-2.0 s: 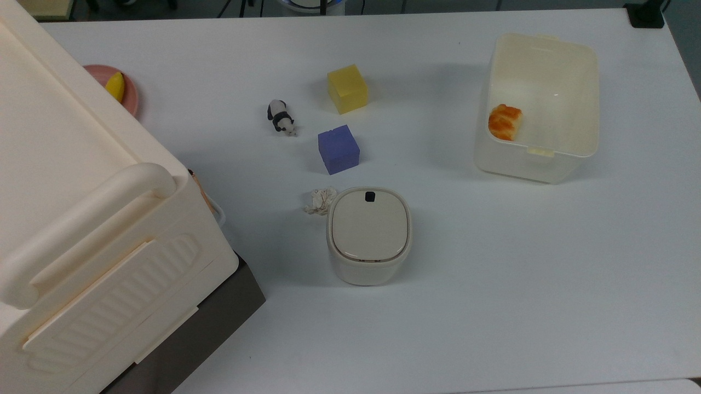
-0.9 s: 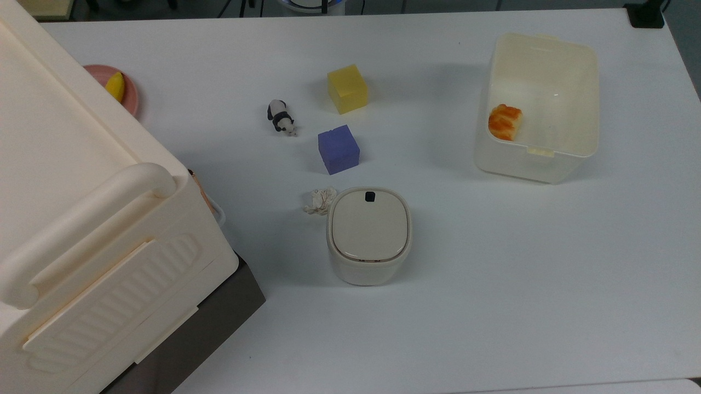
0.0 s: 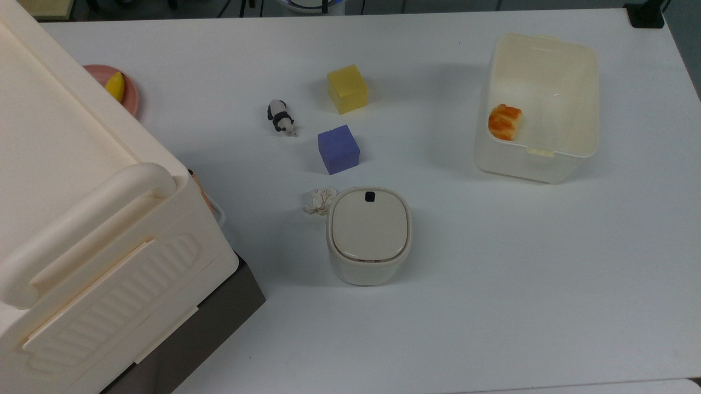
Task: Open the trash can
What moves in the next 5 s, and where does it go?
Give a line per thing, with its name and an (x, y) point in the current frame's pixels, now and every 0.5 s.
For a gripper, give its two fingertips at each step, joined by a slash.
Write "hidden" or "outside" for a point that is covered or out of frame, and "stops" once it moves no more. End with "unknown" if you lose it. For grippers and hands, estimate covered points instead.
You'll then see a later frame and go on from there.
gripper: (259, 7)/(323, 12) (259, 7)/(323, 12) (260, 9)/(323, 13) (282, 19)/(302, 19) (292, 21)/(292, 21) (328, 104)/(329, 104) (340, 134)/(340, 134) (370, 178)/(370, 178) (393, 201)/(394, 201) stops

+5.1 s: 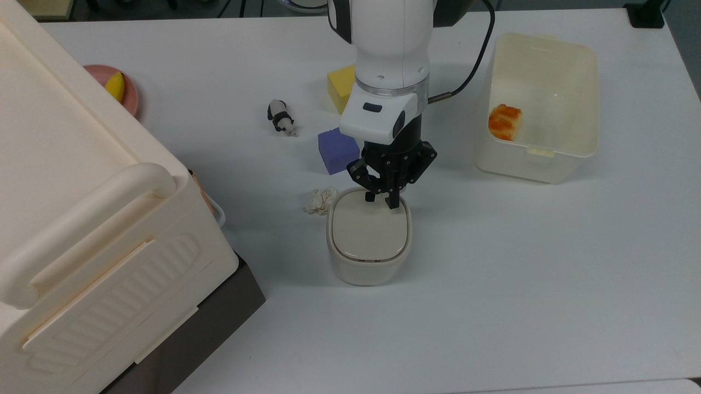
gripper: (392, 205)/(393, 205) (390, 207)/(391, 207) (387, 207)/(387, 207) (385, 209)/(385, 209) (385, 210)/(385, 209) (382, 203)/(383, 203) (384, 196)/(385, 195) (349, 153)/(396, 152) (311, 91)/(376, 96) (288, 13)/(352, 23) outside

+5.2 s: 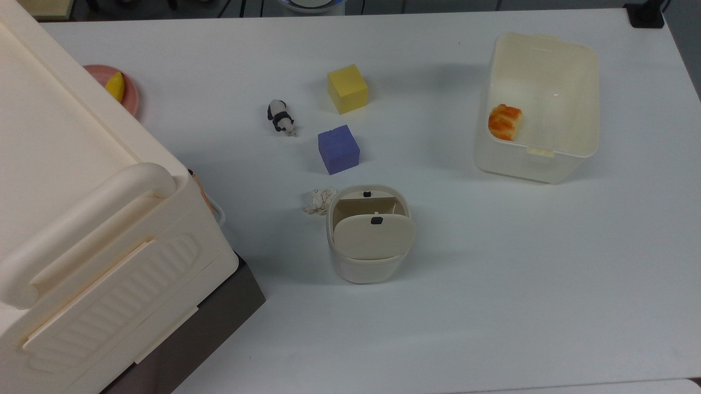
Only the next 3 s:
gripper: outside outside outside outside/(345, 4) stops

